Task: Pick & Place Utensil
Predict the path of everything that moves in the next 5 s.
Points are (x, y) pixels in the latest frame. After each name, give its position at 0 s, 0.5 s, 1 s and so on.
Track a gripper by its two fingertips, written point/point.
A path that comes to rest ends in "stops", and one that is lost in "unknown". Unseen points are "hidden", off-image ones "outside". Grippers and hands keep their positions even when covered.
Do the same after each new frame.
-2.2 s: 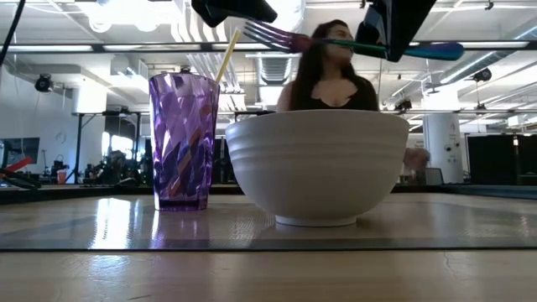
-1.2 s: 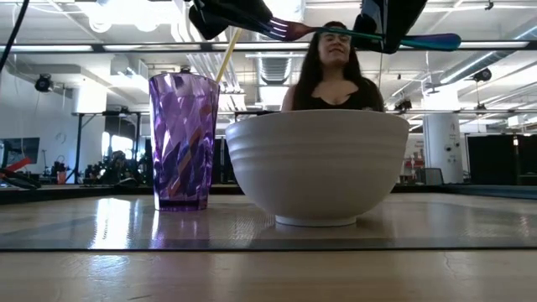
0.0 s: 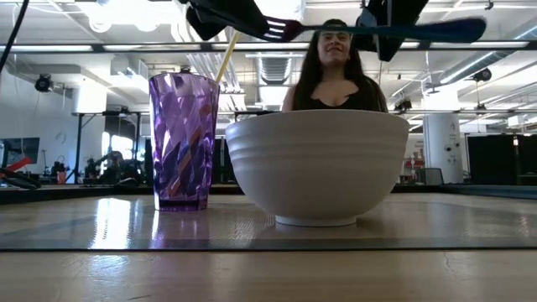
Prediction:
iridescent metal fork: (361, 30) (331, 4) hidden hidden hidden hidden hidden hidden hidden hidden hidden
robot's left gripper: (266, 28)/(266, 28) (258, 7)/(258, 7) outside outside outside outside outside outside outside outside outside
robot's right gripper: (396, 39)/(388, 55) outside/(401, 5) outside outside outside outside outside outside outside outside outside

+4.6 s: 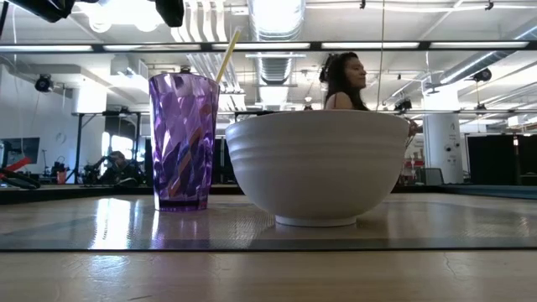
iridescent metal fork: hidden hidden hidden hidden (360, 22) (367, 33) (367, 39) (364, 60) (349, 80) hidden hidden
robot's right gripper: outside outside outside outside outside (374, 2)/(374, 2) (368, 16)/(368, 16) (369, 47)/(369, 47) (357, 74)/(357, 75) (332, 93)/(332, 93) (334, 109)/(334, 109)

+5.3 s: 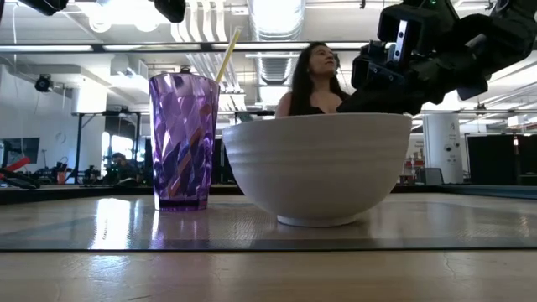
robot's left gripper: outside outside outside outside outside outside outside outside outside (121, 22)/(121, 22) (114, 39)/(114, 39)
robot's right gripper: (335, 114)/(335, 114) (335, 120)/(335, 120) (340, 129)/(340, 132) (340, 123)/(340, 136) (342, 116)/(342, 137) (349, 119)/(350, 135) (351, 90)/(351, 107) (348, 52)/(347, 68) (356, 9)/(353, 24) outside outside

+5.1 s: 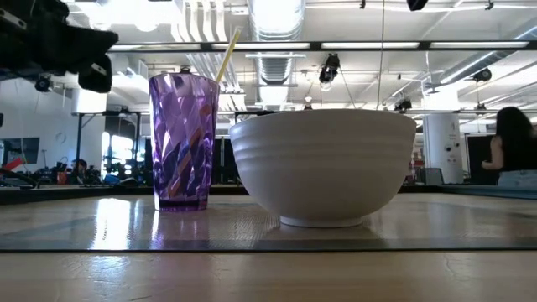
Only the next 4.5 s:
robot's left gripper: (114, 43)/(114, 42) (114, 51)/(114, 51) stops
robot's right gripper: outside outside (421, 17)/(421, 17) (423, 46)/(423, 46) (416, 74)/(416, 74) (414, 79)/(414, 79) stops

